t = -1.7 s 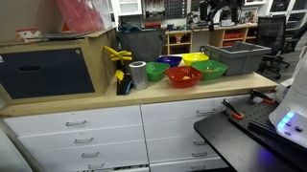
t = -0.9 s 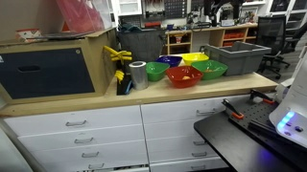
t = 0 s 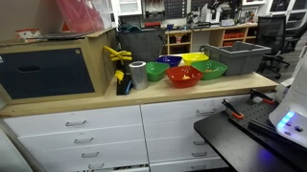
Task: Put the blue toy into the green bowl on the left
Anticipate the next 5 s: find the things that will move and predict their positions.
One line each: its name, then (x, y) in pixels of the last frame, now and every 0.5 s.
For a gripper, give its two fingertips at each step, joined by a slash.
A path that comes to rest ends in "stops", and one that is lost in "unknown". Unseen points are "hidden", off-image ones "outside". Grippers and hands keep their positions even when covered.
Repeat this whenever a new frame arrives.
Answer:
gripper: (230, 19)/(214, 20) (227, 18)/(213, 18) (225, 20)/(211, 20) (234, 20)/(221, 21) (237, 21)/(223, 22) (237, 23)/(224, 24) (238, 30)/(225, 31) (237, 40)/(225, 42) (236, 49)/(223, 51) (236, 54)/(224, 56) (234, 56)/(222, 58)

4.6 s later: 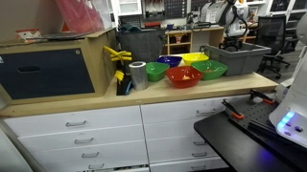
blue toy: hidden hidden hidden hidden hidden hidden (225, 43) (221, 38) (213, 38) (205, 41) (205, 40)
gripper: (236, 55)/(223, 56) (234, 57)/(222, 59) (226, 62)/(214, 62) (223, 62)/(212, 62) (219, 64)/(216, 64) (222, 58)/(220, 58) (227, 44)/(225, 44) (225, 37)/(222, 38) (212, 43)/(210, 43) (204, 46)/(201, 46) (204, 45)/(202, 45)

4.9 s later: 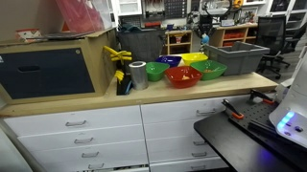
blue toy: (205, 40) (205, 40) (192, 46) (179, 54) (165, 59) (158, 65) (153, 70) hidden hidden hidden hidden
gripper: (204, 45)/(202, 45) (204, 45)/(202, 45) (192, 51)/(189, 51) (176, 58)/(174, 59) (164, 63)/(162, 63) (154, 67)/(152, 67) (155, 66)/(148, 67) (158, 64)/(147, 64) (164, 59)/(153, 60) (171, 50)/(160, 51) (176, 42)/(166, 42)

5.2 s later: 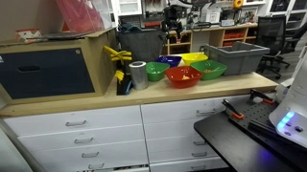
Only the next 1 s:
gripper: (179, 39)/(169, 39) (184, 28)/(174, 27) (194, 12)/(183, 13)

